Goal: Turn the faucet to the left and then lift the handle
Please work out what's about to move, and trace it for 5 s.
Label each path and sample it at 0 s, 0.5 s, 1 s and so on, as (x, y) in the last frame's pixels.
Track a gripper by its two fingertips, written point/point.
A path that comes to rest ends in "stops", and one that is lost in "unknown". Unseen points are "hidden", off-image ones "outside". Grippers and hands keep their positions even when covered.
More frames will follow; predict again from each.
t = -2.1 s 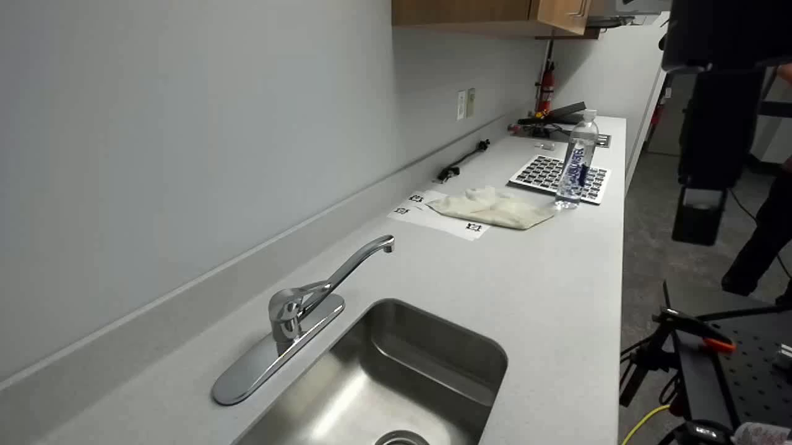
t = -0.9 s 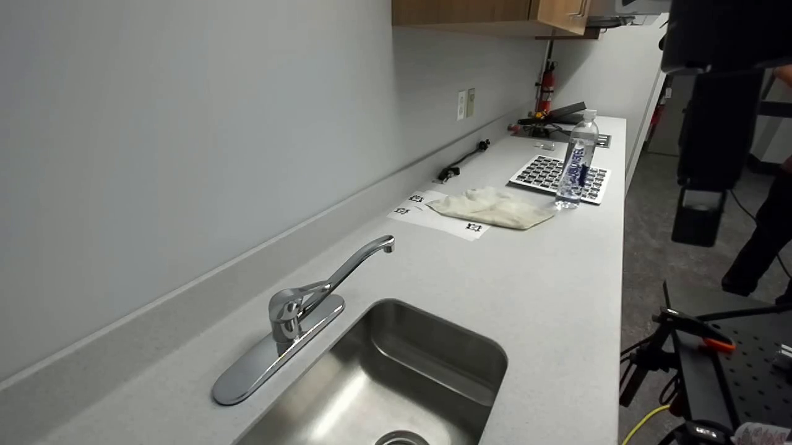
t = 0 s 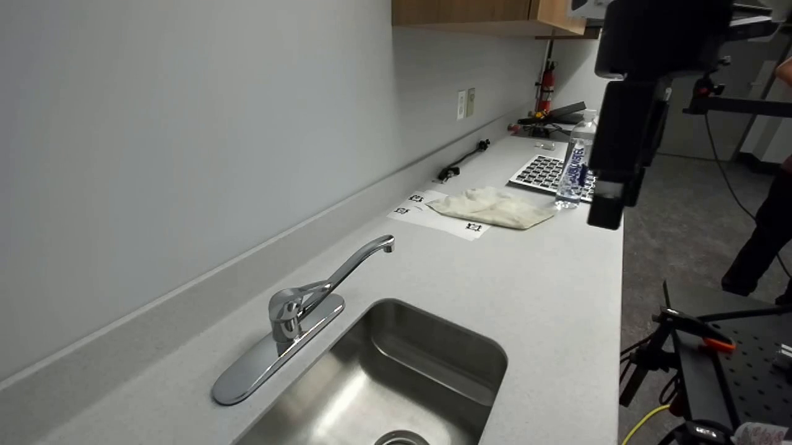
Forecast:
gripper: (622, 204)/(604, 224) (521, 200)/(492, 216) (438, 193)/(405, 208) (412, 193)/(378, 208) (411, 192)/(377, 207) (401, 198)/(366, 213) (375, 211)/(336, 224) (362, 223)/(324, 235) (366, 237)/(330, 252) (378, 239)/(343, 254) (392, 239)/(359, 257)

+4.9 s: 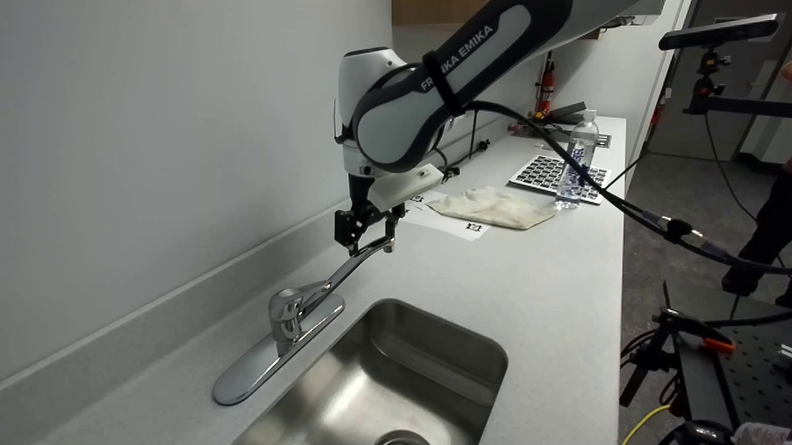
chrome faucet spout: (349, 268) (351, 274) (353, 283) (355, 293) (353, 304) (351, 311) stops
gripper: (389, 239)/(357, 257) (404, 235)/(375, 256) (418, 238)/(394, 263) (416, 251)/(396, 280) (410, 263)/(391, 297) (407, 278)/(389, 317) (409, 283)/(392, 323) (404, 272)/(388, 309) (387, 266)/(377, 283) (362, 287)/(362, 288) (344, 300)/(344, 301)

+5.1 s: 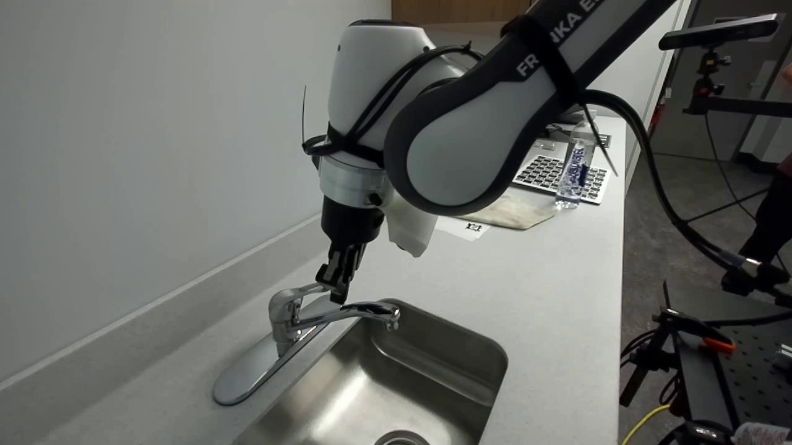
chrome faucet lever handle: (296, 298) (287, 295) (281, 293) stops
gripper: (339, 300)/(338, 300) (312, 301)/(311, 301) (294, 295)/(294, 296) (281, 283)/(280, 283) (282, 276)/(282, 276) (289, 269)/(289, 269) (329, 241)/(329, 241) (359, 221)/(359, 221) (388, 210)/(376, 217) (407, 195)/(384, 205) (418, 187)/(397, 194)

